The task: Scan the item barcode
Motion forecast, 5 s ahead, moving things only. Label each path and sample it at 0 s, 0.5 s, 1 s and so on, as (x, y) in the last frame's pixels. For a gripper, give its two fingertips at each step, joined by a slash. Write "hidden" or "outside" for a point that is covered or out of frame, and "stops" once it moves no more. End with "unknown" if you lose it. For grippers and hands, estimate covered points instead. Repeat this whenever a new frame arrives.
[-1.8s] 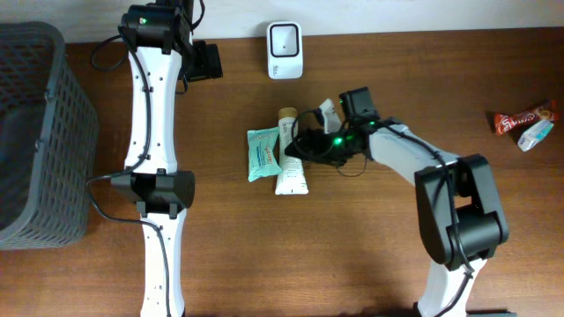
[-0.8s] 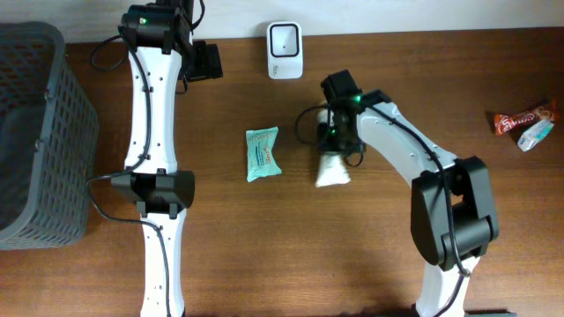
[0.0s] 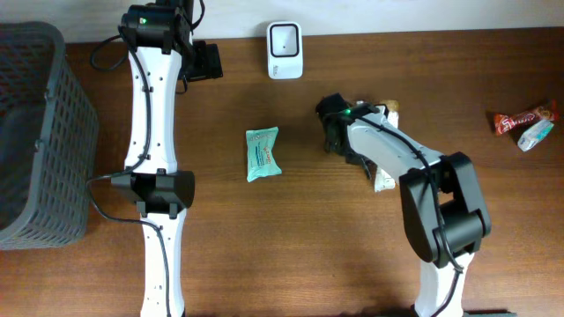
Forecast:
white tube with gold cap: (387, 147) (369, 153) (357, 153) (352, 152) (329, 104) (297, 42) (306, 47) (432, 69) (542, 130) (554, 149) (549, 158)
robot's right gripper: (384, 154)/(387, 154) (333, 159)/(356, 154) (351, 135)/(392, 136) (345, 161)/(369, 165) (351, 143)/(351, 143) (287, 36)/(287, 36) (286, 56)/(286, 56) (440, 64)/(441, 64) (552, 138)/(552, 139) (524, 136)/(545, 167) (480, 74)/(505, 108)

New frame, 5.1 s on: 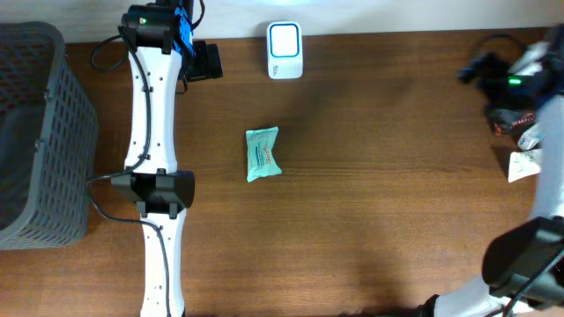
teal wipes packet: (263, 154) (263, 154) (263, 154) (263, 153) (311, 152) (342, 155) (338, 159) (334, 164) (330, 167) (316, 173) (311, 170)
robot's right gripper: (441, 77)/(470, 106) (288, 136)/(323, 141) (256, 152)/(283, 152) (265, 165)/(266, 165) (342, 146)/(342, 146) (339, 166)/(353, 163) (304, 143)/(342, 137) (314, 157)/(345, 151) (314, 169)/(345, 163) (308, 174)/(315, 173) (290, 154)/(293, 154)

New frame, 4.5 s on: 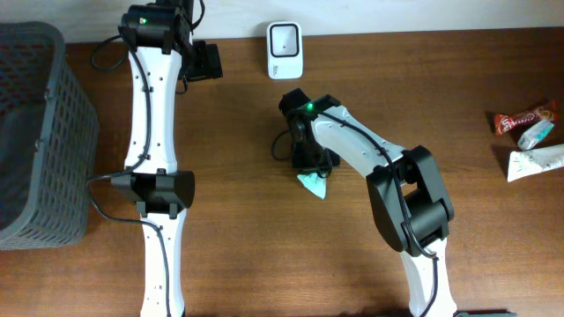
teal wipes packet: (316, 173) (311, 170) (306, 167) (328, 155) (350, 144) (343, 150) (344, 149) (346, 152) (349, 157) (364, 152) (367, 150)
robot's right gripper: (308, 174)/(315, 173) (290, 154)/(293, 154) (299, 171)/(301, 172) (324, 157)/(326, 157) (336, 147)/(355, 144) (328, 129)/(366, 127) (344, 145)/(372, 153) (326, 151)/(342, 154) (329, 159)/(342, 162) (359, 158)/(381, 159) (368, 141)/(391, 149)

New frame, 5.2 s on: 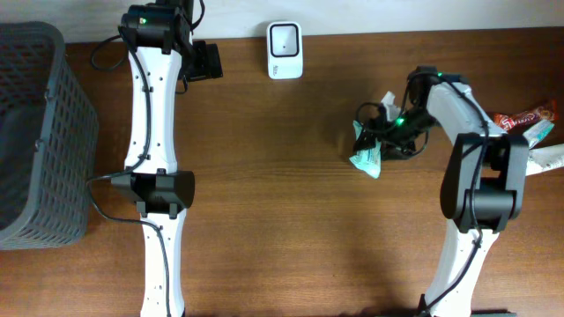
teal wipes packet: (367, 150) (360, 152) (340, 145) hidden hidden hidden hidden hidden (535, 121) (534, 135) (541, 135)
red candy bar: (525, 117) (525, 117) (525, 117) (525, 117) (525, 117) (525, 117) (525, 117) (525, 117) (523, 113) (520, 104) (522, 99)
small teal and white tissue pack: (535, 135) (535, 135) (535, 135) (535, 135) (535, 135) (535, 135) (535, 135) (535, 135) (530, 132) (519, 126) (515, 120)
robot's right gripper: (356, 149)/(378, 157) (360, 161)/(361, 161) (335, 151)/(335, 151) (315, 114)/(316, 114) (288, 37)/(289, 37) (289, 35)/(290, 35) (297, 58)/(298, 58) (477, 79)/(477, 79) (545, 127)/(547, 129) (528, 126)/(549, 145) (533, 110)/(557, 135)

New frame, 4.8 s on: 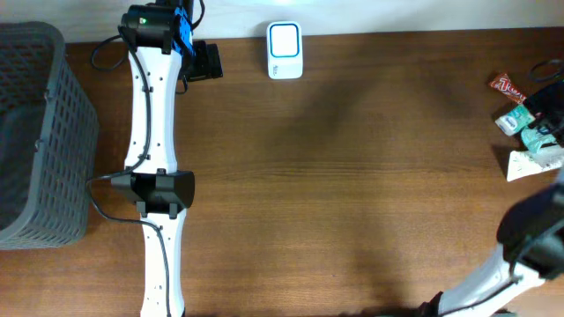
robot's right gripper: (533, 111)/(554, 135) (522, 119)/(553, 144) (457, 194)/(507, 226) (435, 196)/(482, 225) (438, 203)/(487, 230) (425, 210)/(471, 222) (397, 190)/(439, 188) (396, 185)/(440, 178) (393, 191)/(435, 189) stops

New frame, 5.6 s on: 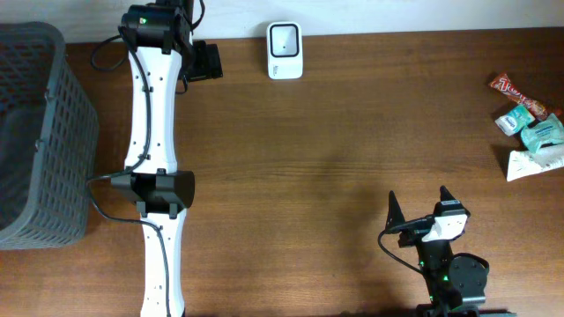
robot's left gripper: (170, 81)/(214, 73) (170, 81)/(214, 73) (184, 79)/(228, 76) (162, 57)/(212, 58) (162, 55)/(212, 59) (156, 89)/(206, 93) (146, 156)/(196, 157) (127, 194)/(181, 191) (117, 196)/(171, 191) (126, 191)/(178, 189) (137, 204)/(184, 199)

